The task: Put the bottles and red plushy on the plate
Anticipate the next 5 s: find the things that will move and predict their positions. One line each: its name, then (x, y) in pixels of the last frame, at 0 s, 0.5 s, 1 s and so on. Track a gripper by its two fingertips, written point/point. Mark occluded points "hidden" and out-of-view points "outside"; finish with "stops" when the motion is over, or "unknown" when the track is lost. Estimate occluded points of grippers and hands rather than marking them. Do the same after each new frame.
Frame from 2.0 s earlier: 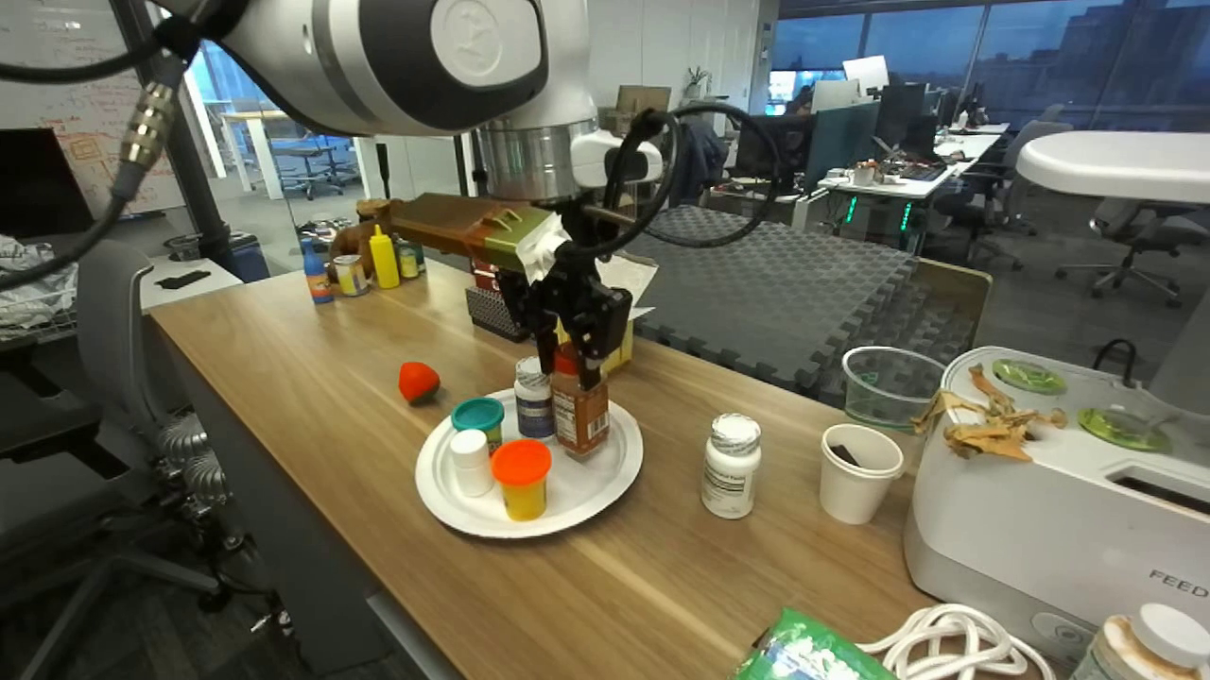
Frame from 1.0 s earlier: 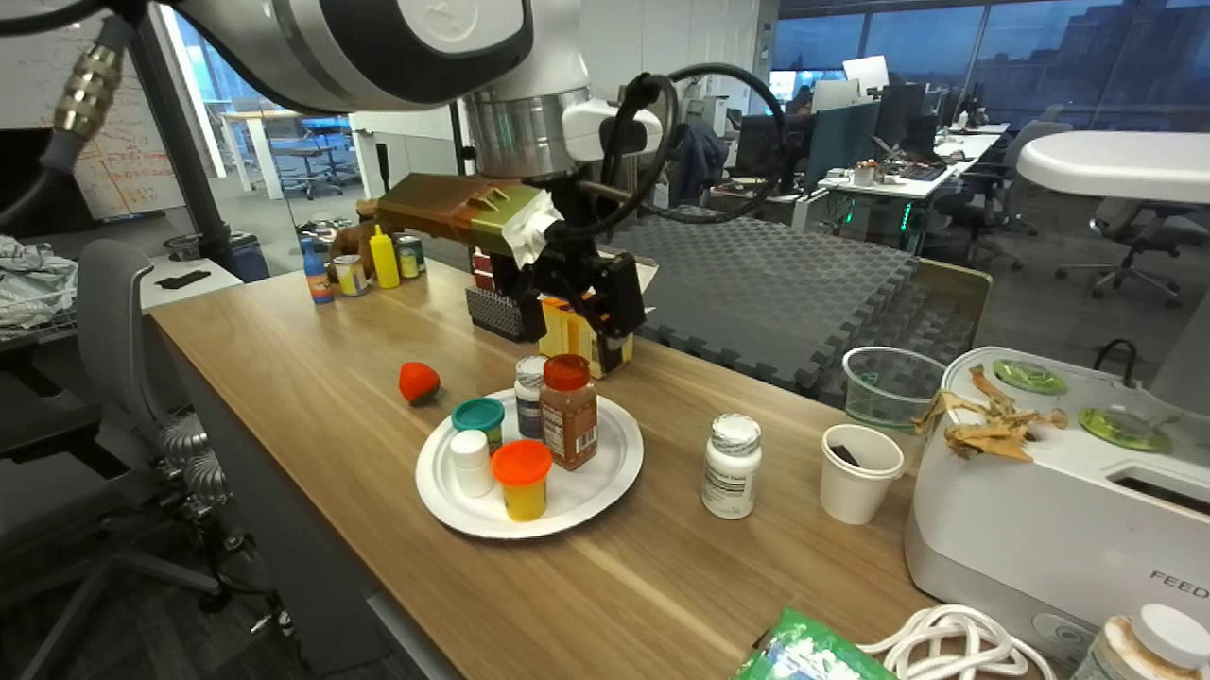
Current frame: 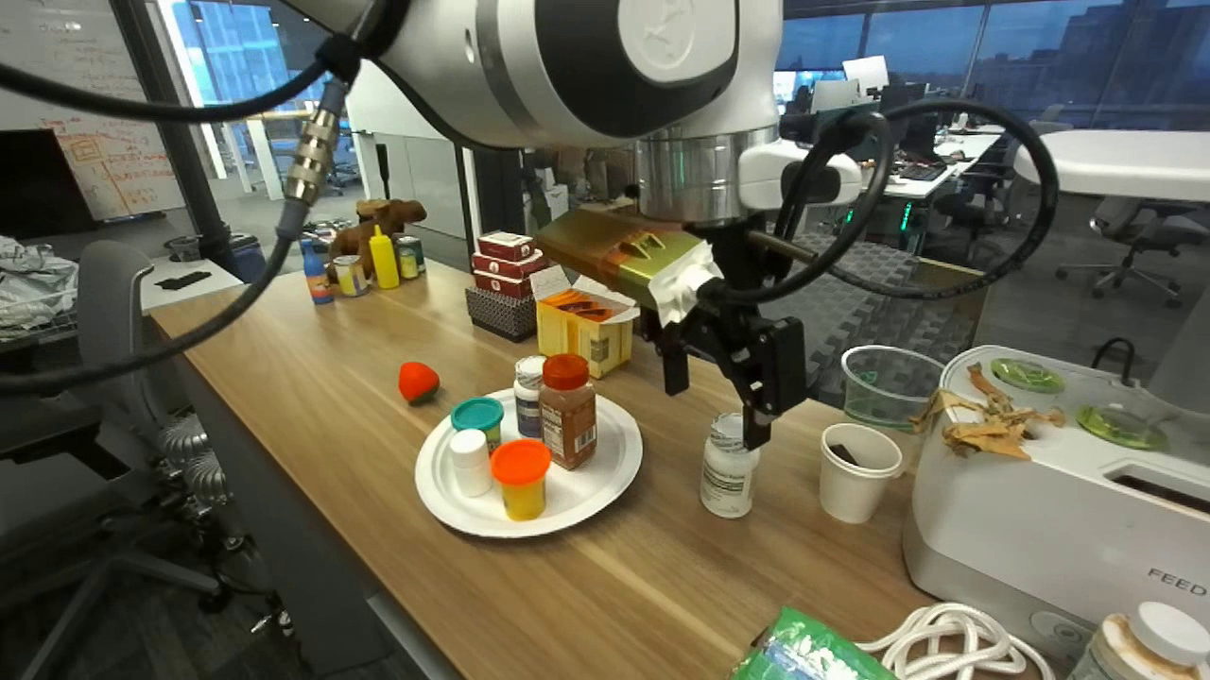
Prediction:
large white pill bottle: (730, 467) (730, 463) (730, 459) (691, 455) (646, 450) (605, 446) (579, 447) (568, 450) stops
gripper: (756, 445)/(681, 397) (758, 464)/(691, 417) (747, 455)/(714, 431) (746, 427)/(714, 405) (667, 414)/(639, 392) (615, 440)/(589, 417) (584, 441)/(559, 418) (569, 445)/(544, 422) (587, 441)/(542, 403) (581, 379)/(522, 345) (473, 315)/(414, 299)

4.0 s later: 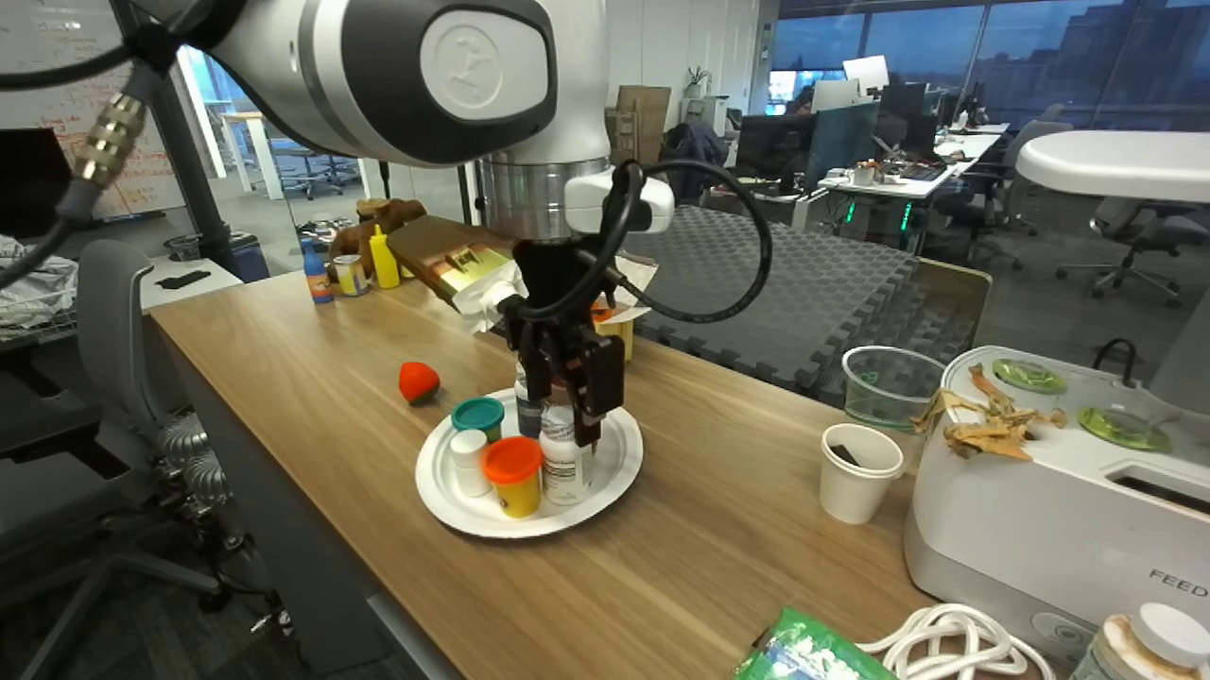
red strawberry plushy: (418, 382) (418, 382) (418, 382) (418, 382) (418, 382) (418, 382) (418, 382) (422, 382) (433, 365) (453, 352) (481, 361)
gripper: (587, 441)/(542, 403) (581, 379)/(522, 345) (473, 315)/(414, 299) (427, 366)/(360, 354) (415, 381)/(342, 373) (426, 382)/(354, 377) (446, 381)/(376, 376) (452, 388)/(392, 384) (453, 387)/(417, 385) (488, 341)/(453, 340) (528, 377)/(491, 374)

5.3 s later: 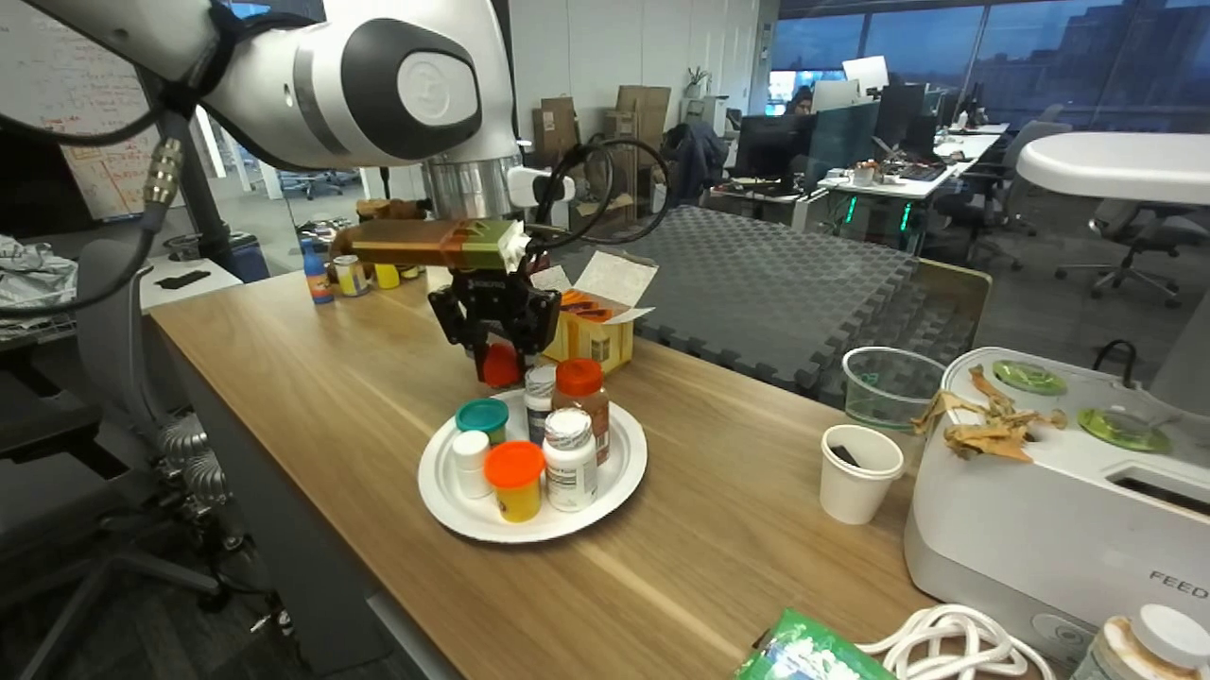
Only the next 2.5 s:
red strawberry plushy: (499, 366) (503, 395) (505, 412) stops
gripper: (527, 383)/(490, 379) (530, 385)/(470, 379) (531, 367)/(458, 363) (529, 292)/(450, 293) (566, 223)/(482, 227) (568, 279)/(483, 273)

